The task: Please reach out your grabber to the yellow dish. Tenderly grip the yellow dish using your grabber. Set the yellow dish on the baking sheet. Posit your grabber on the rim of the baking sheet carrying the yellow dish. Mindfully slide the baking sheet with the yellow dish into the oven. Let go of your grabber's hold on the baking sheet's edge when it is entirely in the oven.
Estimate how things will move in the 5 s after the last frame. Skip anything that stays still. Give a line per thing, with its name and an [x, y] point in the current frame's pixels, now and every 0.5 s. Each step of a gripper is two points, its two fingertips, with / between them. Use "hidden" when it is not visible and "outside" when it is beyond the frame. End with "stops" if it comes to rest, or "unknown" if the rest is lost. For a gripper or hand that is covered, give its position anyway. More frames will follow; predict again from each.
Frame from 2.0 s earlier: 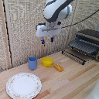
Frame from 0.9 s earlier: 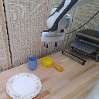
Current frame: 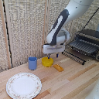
yellow dish: [47, 62] [47, 62] [48, 62] [47, 60] [47, 53] [50, 43] [55, 36] [64, 33] [72, 32] [80, 33] [84, 36]
gripper: [58, 57]/[50, 58] [57, 61]/[50, 62] [56, 63]/[51, 64] [53, 62]/[53, 62] [52, 54]/[52, 54] [55, 45]/[54, 44] [61, 38]/[61, 38] [69, 35]/[69, 35] [78, 35]/[78, 34] [85, 36]/[85, 36] [91, 38]/[91, 38]

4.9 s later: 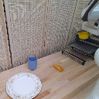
yellow dish: [84, 35] [84, 41] [84, 43] [83, 44] stops
gripper: [90, 38]/[90, 38] [90, 42]/[90, 42] [90, 45]/[90, 45] [91, 45]/[88, 45] [91, 39]/[86, 37] [93, 31]/[85, 30] [95, 28]/[86, 28] [96, 26]/[86, 27] [95, 24]/[85, 27] [93, 24]/[83, 27] [92, 23]/[83, 27]

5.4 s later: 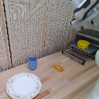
gripper: [93, 23]/[84, 29] [90, 24]/[82, 30] [83, 25]/[76, 32] [79, 28]/[74, 35] [76, 32]/[72, 39] [73, 38]/[70, 45] [73, 42]/[71, 49] [75, 43]/[74, 50] [78, 44]/[76, 51] [79, 45]/[77, 50] [78, 47]/[78, 49]

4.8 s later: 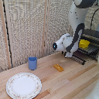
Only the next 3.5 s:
yellow dish: [84, 44] [84, 43] [85, 42] [85, 43] [86, 42] [89, 42] [91, 41] [92, 40]
ridged metal baking sheet: [84, 46] [85, 46] [85, 45] [85, 45] [87, 45] [89, 44] [91, 43] [92, 43]
gripper: [78, 47]/[77, 49] [78, 47]/[78, 49] [79, 44]/[78, 46] [79, 44]/[79, 46] [80, 45]/[79, 47] [85, 44]/[84, 46] [88, 43]/[87, 45] [86, 42]/[84, 47]

